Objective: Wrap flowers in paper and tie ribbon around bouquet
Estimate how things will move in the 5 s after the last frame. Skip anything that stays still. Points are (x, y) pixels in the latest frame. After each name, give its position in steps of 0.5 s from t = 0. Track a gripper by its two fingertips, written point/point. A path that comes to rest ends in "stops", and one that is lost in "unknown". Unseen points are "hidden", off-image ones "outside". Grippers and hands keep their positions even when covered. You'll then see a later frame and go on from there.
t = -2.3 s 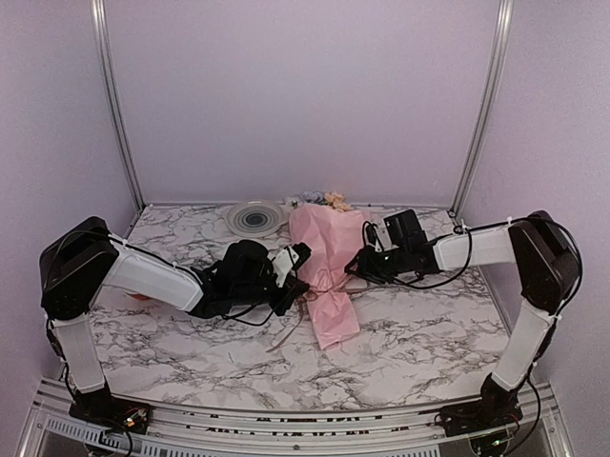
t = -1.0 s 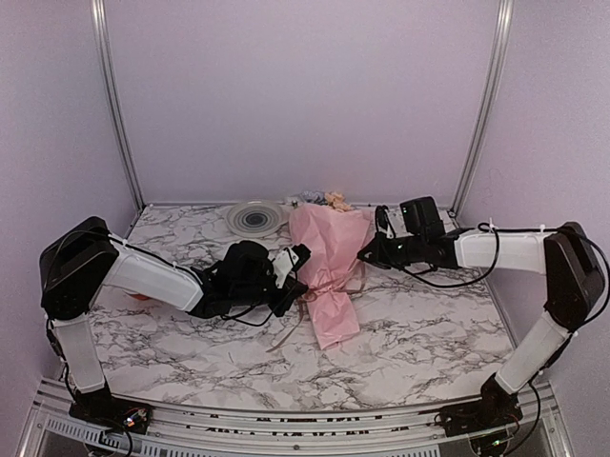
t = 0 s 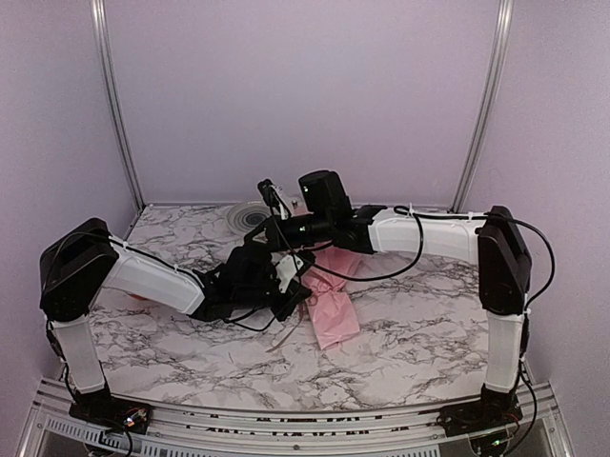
robot's left gripper: (310, 294)/(310, 295) (310, 295)/(310, 295) (309, 295)/(309, 295) (308, 294)/(309, 295) (308, 296)/(309, 296) (299, 280)/(299, 280) (305, 264)/(305, 264) (306, 268)/(306, 268) (307, 268)/(307, 268) (272, 256)/(290, 261) (238, 275)/(256, 275)
robot's right gripper: (246, 242)/(246, 242) (239, 245)/(250, 244) (263, 242)/(276, 241) (272, 247)/(286, 244) (285, 267)/(299, 263) (320, 255)/(327, 254) (305, 262)/(310, 257) (305, 280)/(309, 275) (299, 282)/(299, 282) stops

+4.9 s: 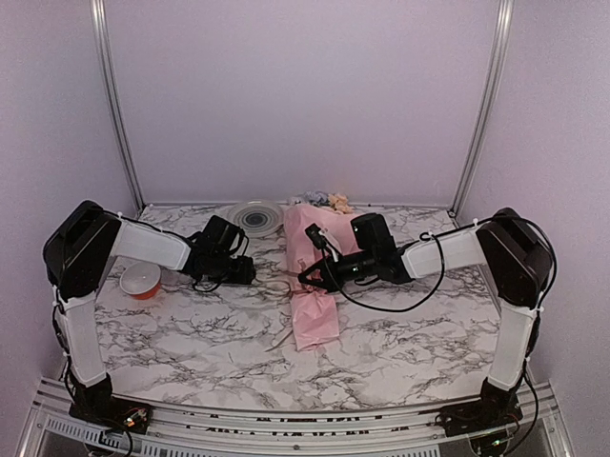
thin pink ribbon: (295, 298) (295, 298) (298, 299) (304, 302) (309, 304) (313, 307) stops
robot's left gripper: (235, 275)/(255, 275) (253, 277)/(260, 277) (283, 294)/(283, 294) (334, 286)/(334, 287) (347, 302)/(352, 311) (304, 275)/(312, 290) (282, 265)/(293, 273) (292, 265)/(299, 269) (296, 273)/(296, 273) (291, 283)/(291, 283) (289, 289)/(289, 289)
robot's right gripper: (300, 279)/(300, 279) (300, 280)/(300, 280) (300, 276)/(300, 276) (303, 268)/(303, 268) (306, 271)/(306, 271) (304, 277)/(304, 277) (295, 281)/(295, 281) (293, 287)/(293, 287) (292, 290)/(294, 287) (308, 273)/(309, 272) (300, 286)/(304, 281)

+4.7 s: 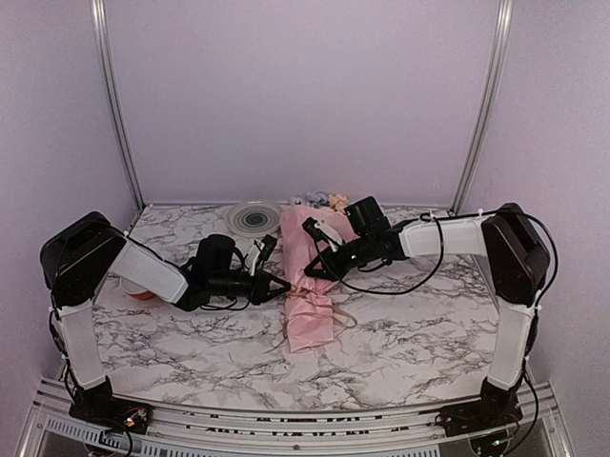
pink paper-wrapped bouquet: (315, 261) (315, 261) (314, 260) (320, 261) (326, 262) stops
robot's left gripper: (289, 287)/(289, 287) (289, 291)/(289, 291) (290, 288)/(290, 288) (295, 279)/(295, 279) (307, 295)/(307, 296) (309, 294)/(309, 294) (319, 270)/(319, 270) (319, 270)/(319, 270) (319, 270)/(319, 270) (319, 271)/(319, 271) (313, 271)/(313, 271)
robot's right gripper: (305, 274)/(307, 272) (300, 291)/(304, 286) (305, 280)/(305, 280) (315, 272)/(315, 272) (333, 286)/(333, 286) (350, 280)/(354, 280) (356, 313)/(369, 309) (367, 321)/(371, 319) (369, 315)/(369, 315) (334, 306)/(334, 306) (315, 298)/(315, 298)

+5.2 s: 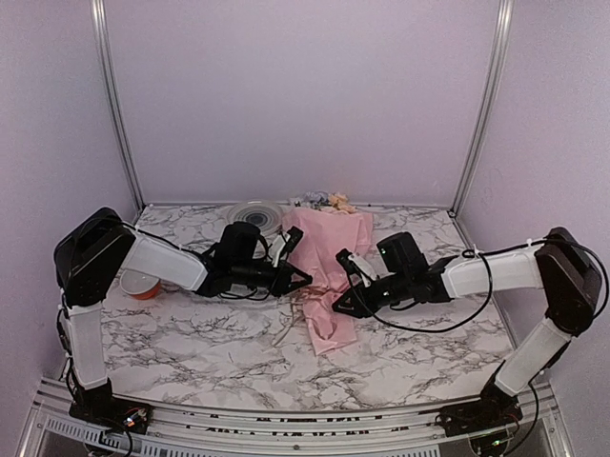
robot's left gripper: (311, 282)/(311, 282) (305, 292)/(305, 292) (303, 299)/(303, 299) (303, 300)/(303, 300) (303, 300)/(303, 300) (300, 298)/(300, 298) (300, 285)/(300, 285) stops
robot's right gripper: (334, 308)/(340, 304) (313, 253)/(316, 250) (283, 267)/(286, 262) (288, 291)/(290, 285) (292, 290)/(292, 290) (313, 265)/(313, 265) (326, 283)/(327, 282) (314, 310)/(320, 304) (311, 322)/(316, 316) (312, 325)/(312, 325) (336, 286)/(336, 286)

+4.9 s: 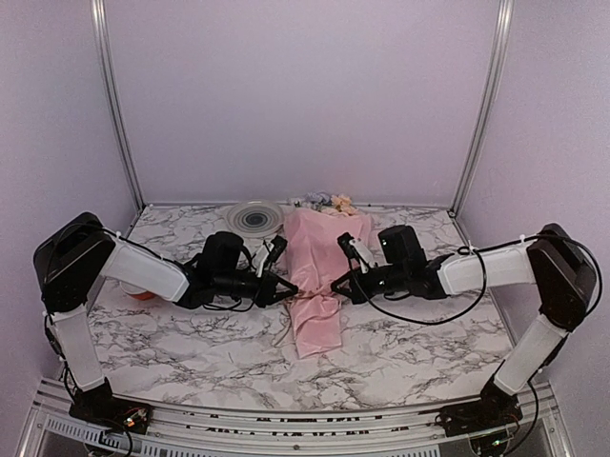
robot's left gripper: (297, 291)/(297, 291) (312, 290)/(312, 290) (305, 311)/(305, 311) (297, 308)/(303, 316) (295, 277)/(300, 281) (297, 293)/(305, 297) (306, 296)/(307, 297) (309, 293)/(309, 294) (306, 283)/(313, 288) (305, 293)/(312, 297) (311, 299)/(311, 299)
robot's right gripper: (332, 288)/(332, 288) (347, 279)/(347, 279) (335, 299)/(335, 299) (329, 301)/(329, 301) (327, 299)/(327, 299) stops

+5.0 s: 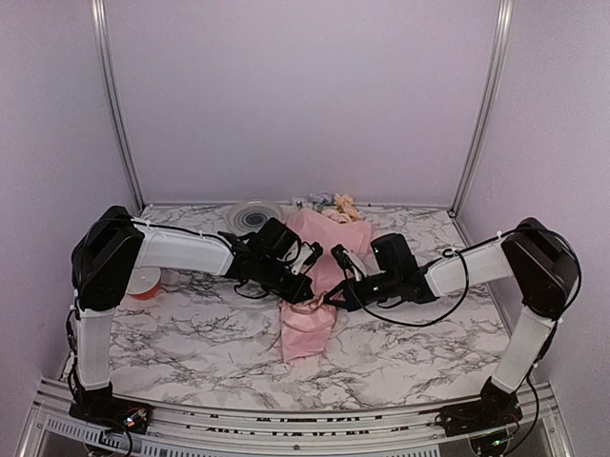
robot's right gripper: (324, 300)/(324, 300) (323, 302)/(323, 302) (314, 304)/(314, 304) (311, 296)/(311, 296) (311, 299)/(311, 299) (315, 304)/(317, 304) (319, 307)/(321, 307) (317, 308)/(317, 308) (315, 306)/(315, 306) (322, 303)/(324, 303) (312, 282)/(313, 282)

